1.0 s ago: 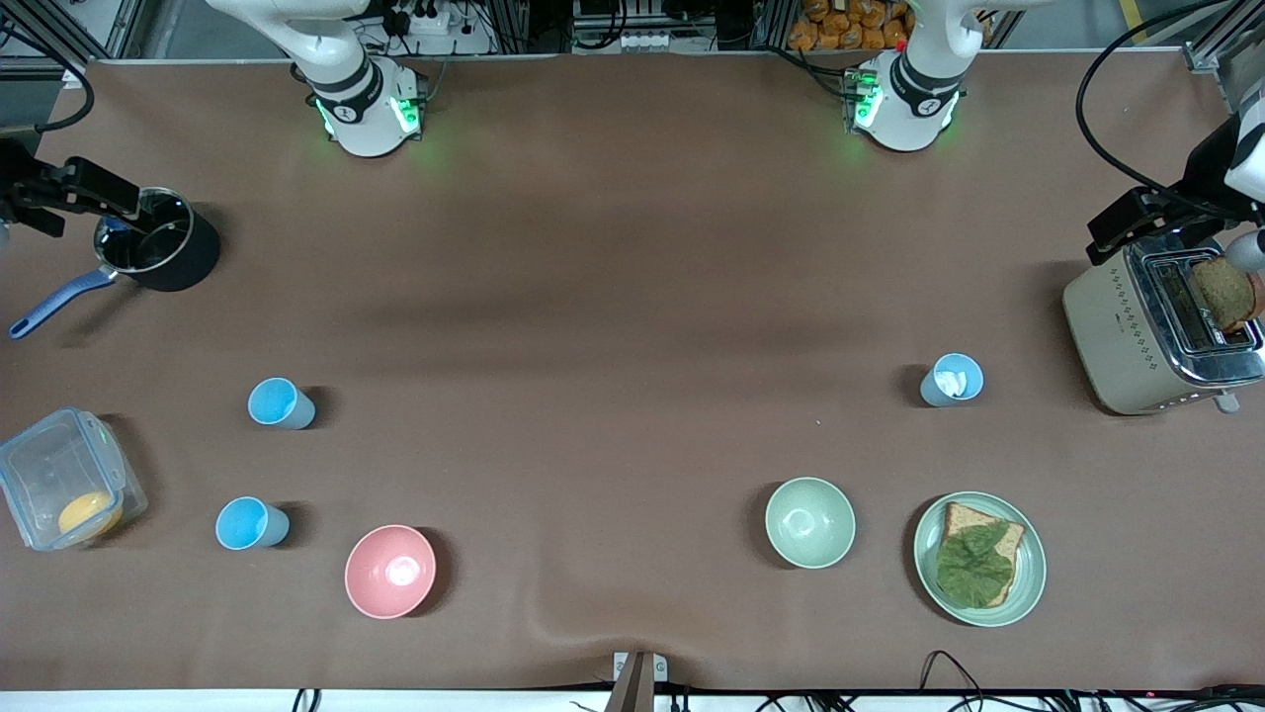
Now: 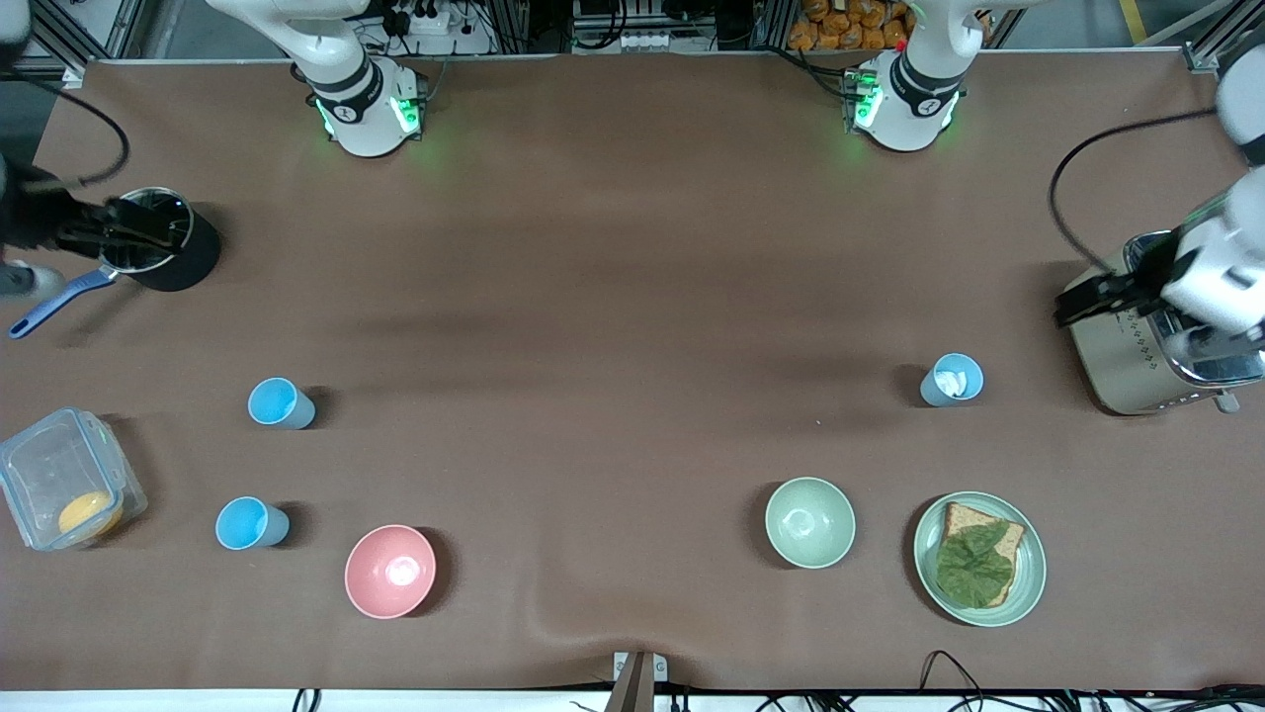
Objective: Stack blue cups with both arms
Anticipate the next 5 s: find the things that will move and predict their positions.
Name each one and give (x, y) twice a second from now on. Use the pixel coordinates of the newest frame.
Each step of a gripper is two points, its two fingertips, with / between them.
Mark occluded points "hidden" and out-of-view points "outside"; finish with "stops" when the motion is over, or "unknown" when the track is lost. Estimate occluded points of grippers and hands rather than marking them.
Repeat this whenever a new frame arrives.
pale blue cup with white contents: (953, 380) (953, 380) (953, 380) (950, 380) (934, 383) (859, 393) (720, 362) (624, 336) (599, 324) stops
blue cup: (281, 403) (281, 403) (281, 403) (281, 403) (282, 403) (283, 403) (283, 401) (301, 391) (331, 370) (412, 335) (524, 314)
robot's left gripper: (1058, 326)/(1129, 315) (983, 368)/(1042, 360) (956, 379)/(1010, 373) (951, 378)/(989, 374) (967, 379)/(969, 379) (882, 393)/(884, 393) (727, 357)/(729, 356) (637, 334)/(639, 334) (611, 317)/(616, 316) (611, 316)/(659, 305) (791, 331)/(859, 308)
robot's right gripper: (107, 251)/(182, 247) (143, 284)/(203, 286) (203, 349)/(256, 351) (210, 378)/(262, 381) (228, 406)/(280, 406) (247, 404)/(269, 404) (258, 403)/(261, 403) (274, 391)/(276, 391) (318, 368)/(320, 368) (385, 328)/(387, 329) (511, 303)/(513, 304)

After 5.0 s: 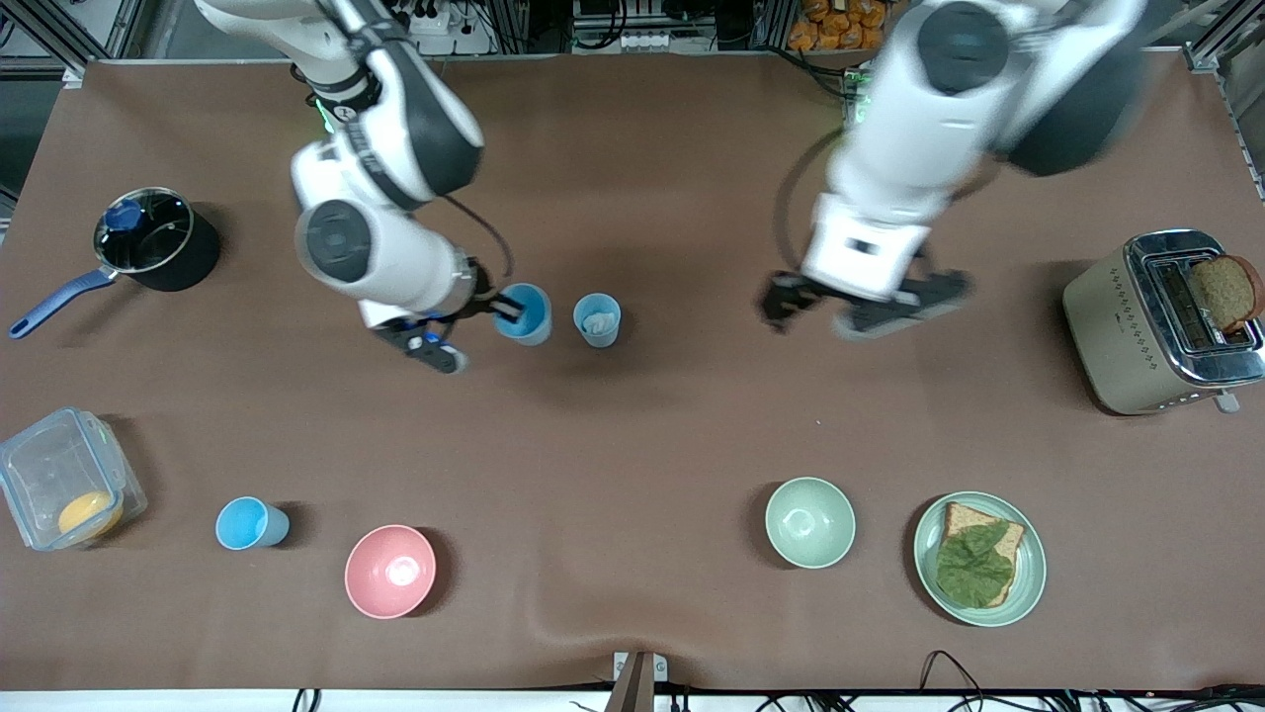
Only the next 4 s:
blue cup: (522, 314) (584, 314) (595, 310) stops
robot's left gripper: (784, 330)/(851, 307) (1025, 314)/(1105, 295) (1062, 302)/(1144, 285) (1052, 299)/(1134, 283) (1046, 300)/(1127, 284) (1044, 296)/(1126, 280) (1043, 293)/(1125, 277) (1043, 288)/(1125, 272) (1073, 275)/(1160, 269)
robot's right gripper: (508, 304)/(510, 305) (567, 302)/(569, 303) (579, 296)/(581, 297) (581, 292)/(585, 294) (505, 293)/(546, 313) (280, 314)/(343, 321) (135, 270)/(209, 267) (97, 255)/(179, 252) (92, 259)/(172, 257)

